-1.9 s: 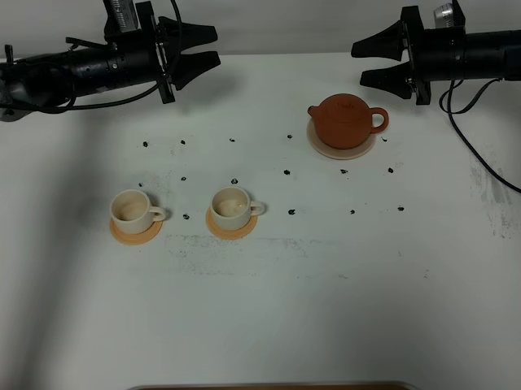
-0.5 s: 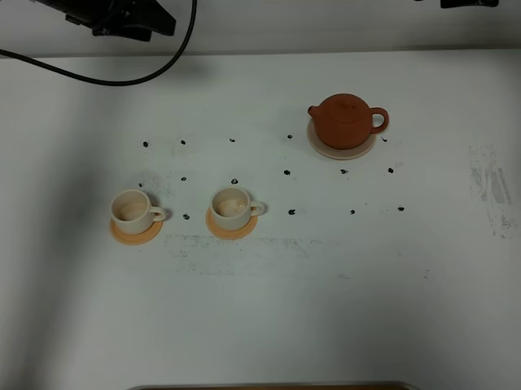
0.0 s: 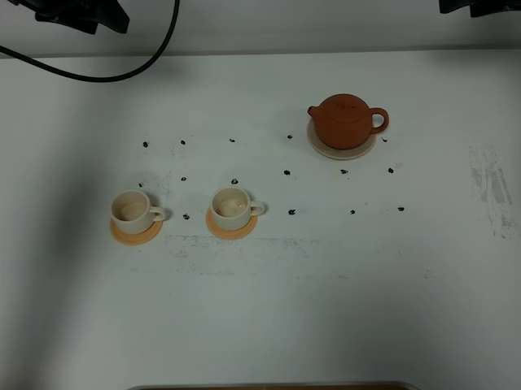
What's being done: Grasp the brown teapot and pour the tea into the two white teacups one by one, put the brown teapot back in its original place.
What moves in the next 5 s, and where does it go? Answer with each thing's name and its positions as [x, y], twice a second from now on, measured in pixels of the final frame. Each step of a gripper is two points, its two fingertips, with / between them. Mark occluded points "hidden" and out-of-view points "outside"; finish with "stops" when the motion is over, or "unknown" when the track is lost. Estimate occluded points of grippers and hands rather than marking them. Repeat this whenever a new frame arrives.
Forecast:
right gripper: [441, 7]/[471, 11] outside outside outside outside outside outside [476, 91]/[514, 106] [459, 101]/[500, 123] [450, 105]/[491, 127] [439, 108]/[479, 130]

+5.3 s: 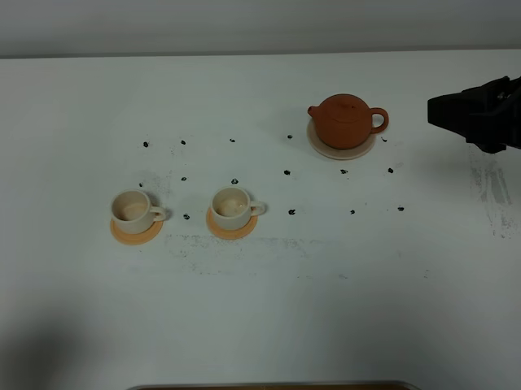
right gripper: [429, 111]/[467, 133] [438, 102]/[469, 125] [444, 107]/[470, 127] [445, 101]/[472, 118] [422, 86]/[450, 99] [383, 73]/[411, 85] [362, 68]/[388, 79] [367, 77]/[392, 89] [368, 91]/[392, 103] [367, 98]/[389, 110] [367, 102]/[386, 114]

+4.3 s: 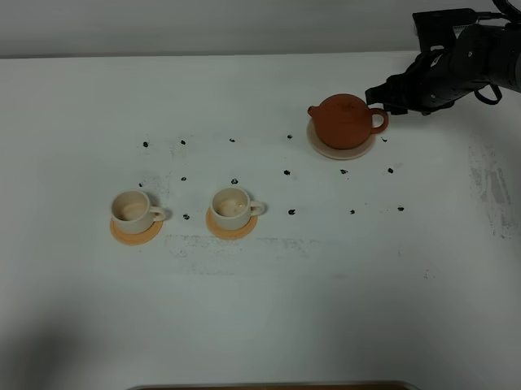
right gripper: [367, 96]/[391, 108] [367, 100]/[388, 112] [367, 104]/[385, 117] [367, 106]/[382, 119] [364, 104]/[380, 118] [380, 94]/[396, 103] [391, 120]/[411, 115] [389, 141]/[409, 128] [375, 152]/[392, 134] [363, 154]/[381, 136] [357, 153]/[377, 137]

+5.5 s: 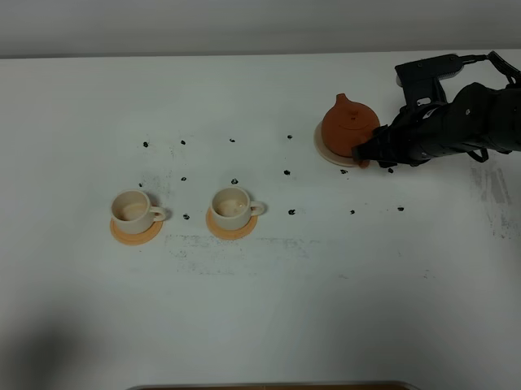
right gripper: [354, 153]/[375, 137] [358, 151]/[378, 136] [366, 139]/[386, 128] [341, 125]/[362, 129] [326, 114]/[352, 128] [324, 124]/[350, 141] [322, 134]/[350, 147] [326, 140]/[357, 150] [329, 144]/[362, 152] [331, 147]/[363, 153] [336, 148]/[363, 150]

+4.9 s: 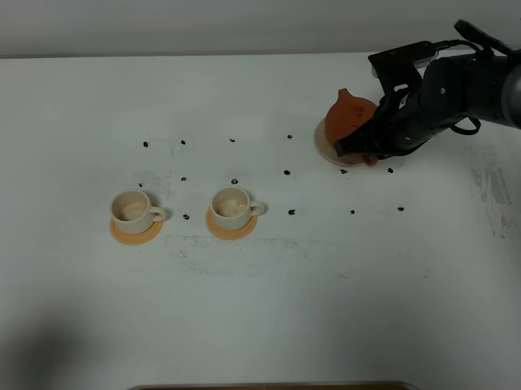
brown teapot: [354, 125] [325, 117] [270, 152] [265, 161] [263, 162] [261, 165] [268, 162] [272, 165] [271, 168] [270, 168] [271, 172]
right gripper: [338, 148]/[366, 152] [329, 151]/[345, 142] [292, 176]/[301, 166] [296, 179]/[302, 169] [297, 177]/[301, 168] [298, 177]/[300, 167] [305, 169]/[307, 159] [310, 170]/[310, 160] [308, 170]/[308, 161] stops

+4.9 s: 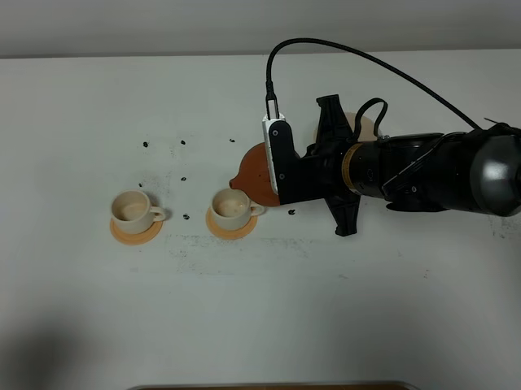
brown teapot: [272, 173] [269, 165] [272, 168] [275, 171] [276, 170] [274, 165] [272, 166] [272, 166] [272, 164] stops
right gripper: [309, 168]/[306, 158] [305, 160]/[302, 151] [306, 160]/[303, 151] [308, 160]/[305, 151] [308, 158]/[305, 149] [306, 151]/[302, 142] [305, 151]/[300, 143] [303, 151]/[299, 143] [303, 148]/[298, 139] [301, 144]/[297, 136] [299, 144]/[295, 136]

